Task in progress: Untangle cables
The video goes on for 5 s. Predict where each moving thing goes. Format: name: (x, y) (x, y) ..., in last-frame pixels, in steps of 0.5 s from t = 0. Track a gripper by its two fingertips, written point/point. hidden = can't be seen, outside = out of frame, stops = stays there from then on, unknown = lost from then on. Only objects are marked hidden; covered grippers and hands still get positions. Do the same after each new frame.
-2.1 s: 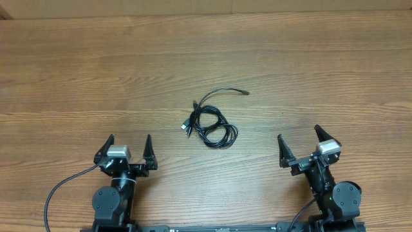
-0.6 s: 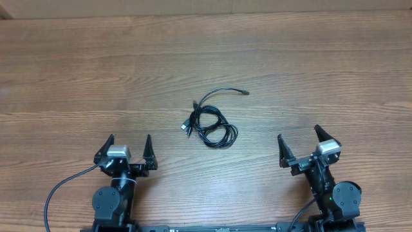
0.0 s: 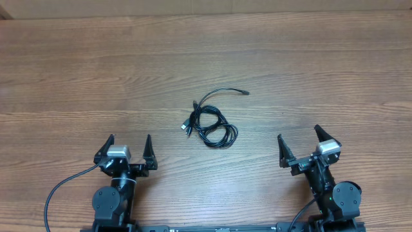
robot's left gripper: (116, 136)/(149, 136) (116, 136)/(149, 136) (122, 146)/(155, 148) (116, 160)/(151, 162) (127, 152)/(160, 152) (134, 147)/(165, 145) (134, 144)/(165, 142) (134, 136)/(165, 135) (134, 135)/(165, 134) (134, 137)/(165, 135) (137, 134)/(168, 134)

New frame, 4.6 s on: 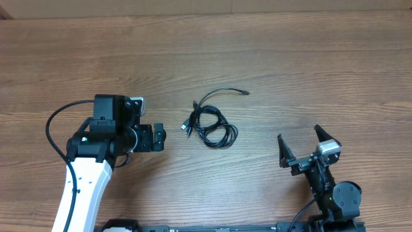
robot's left gripper: (134, 137)/(165, 135) (140, 134)/(170, 135) (165, 129)/(193, 133) (182, 124)/(209, 120) (183, 137)/(210, 125) (184, 138)/(207, 120) (189, 135)/(205, 122) (192, 132)/(202, 125) (190, 133)/(201, 125) (190, 126)/(204, 116) (197, 132)/(211, 122)
robot's right gripper: (281, 135)/(314, 125) (282, 134)/(313, 127) (281, 133)/(307, 130) stops

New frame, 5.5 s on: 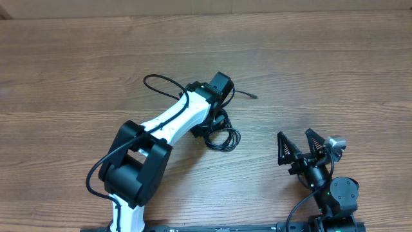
tangled black cables: (219, 126) (219, 128) (220, 131) (218, 134) (217, 126) (222, 116) (233, 111) (245, 107) (257, 103) (269, 104) (281, 108)
robot's left gripper: (201, 130)/(206, 126) (202, 129)/(203, 129) (208, 121)/(208, 121) (210, 122)/(210, 122) (211, 119)/(211, 119) (204, 113)/(204, 113) (214, 117)/(214, 117) (227, 109)/(227, 109) (237, 105)/(237, 104) (245, 100)/(246, 100) (260, 106)/(260, 105)
robot's right gripper: (281, 133)/(307, 129) (281, 133)/(307, 129) (281, 133)/(307, 129) (279, 133)/(304, 129) (276, 135)/(299, 128) (272, 140)/(290, 130) (267, 146)/(282, 133) (280, 134)/(284, 133) (281, 133)/(284, 134) (283, 131)/(283, 138) (284, 130)/(284, 139)

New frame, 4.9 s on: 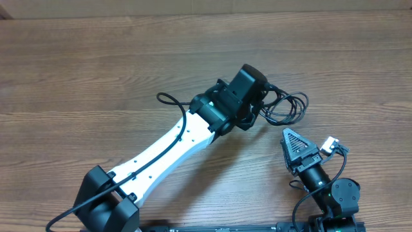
tangled black cables: (279, 105) (290, 120) (291, 123) (290, 122) (287, 121) (284, 120) (281, 119) (278, 119) (274, 119) (269, 119) (239, 119)
robot's left gripper: (258, 103)/(258, 103) (269, 116)/(269, 116) (271, 121)/(271, 121) (269, 116)/(269, 116) (268, 114)/(268, 114) (261, 114)/(261, 114) (252, 109)/(252, 109) (251, 109)/(251, 109) (247, 110)/(247, 110) (234, 105)/(234, 105) (216, 99)/(216, 99)
robot's right gripper: (284, 130)/(283, 138) (290, 128)/(289, 137) (292, 131)/(292, 133) (294, 131)/(295, 132) (297, 131)/(298, 132) (299, 131)/(300, 132) (299, 131)/(300, 131) (300, 131)/(300, 131) (300, 131)/(301, 131) (298, 131)/(298, 131) (296, 130)/(303, 132)

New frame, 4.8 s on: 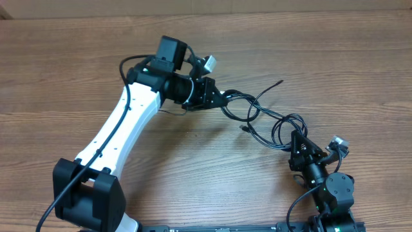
tangled black cables: (265, 118) (217, 119) (232, 121) (262, 129) (274, 119) (283, 110) (291, 120) (298, 133) (288, 127) (259, 113) (252, 112)
robot's left gripper: (225, 102)/(225, 102) (213, 98)/(213, 98) (217, 91)/(218, 91) (245, 99)/(245, 99) (252, 95)/(252, 94) (255, 88)/(255, 88) (270, 101)/(270, 101) (272, 112)/(272, 112) (264, 104)/(265, 104) (224, 86)/(224, 85) (225, 83)/(225, 83)
robot's right gripper: (296, 132)/(297, 132) (293, 128)/(310, 134) (285, 127)/(305, 129) (274, 134)/(293, 128) (274, 135)/(290, 128) (284, 128)/(279, 138) (288, 129)/(281, 140) (290, 132)/(288, 135) (290, 133)/(290, 133) (290, 133)/(290, 133) (293, 126)/(287, 139)

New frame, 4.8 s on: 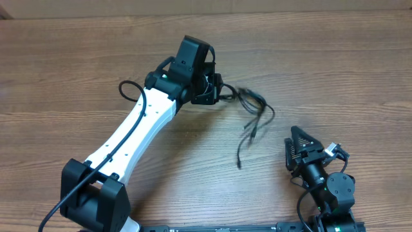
tangled black cables: (250, 110) (255, 116) (260, 121) (260, 129) (263, 139) (265, 147) (260, 156) (258, 157) (259, 153) (245, 144) (245, 147)
robot's left gripper: (221, 84)/(221, 84) (246, 77)/(246, 77) (258, 103)/(259, 103) (255, 118)/(255, 118) (270, 135)/(270, 135) (270, 141)/(271, 142) (276, 148)/(276, 148) (275, 144)/(275, 144) (252, 114)/(252, 114) (248, 111)/(248, 111) (258, 120)/(258, 120)
robot's right gripper: (293, 127)/(287, 138) (294, 126)/(289, 139) (295, 126)/(297, 136) (292, 125)/(304, 129) (280, 132)/(295, 127) (277, 134)/(290, 127) (281, 131)/(284, 130) (281, 131)/(281, 131) (281, 132)/(281, 132) (272, 137)/(290, 126) (272, 137)/(290, 127)

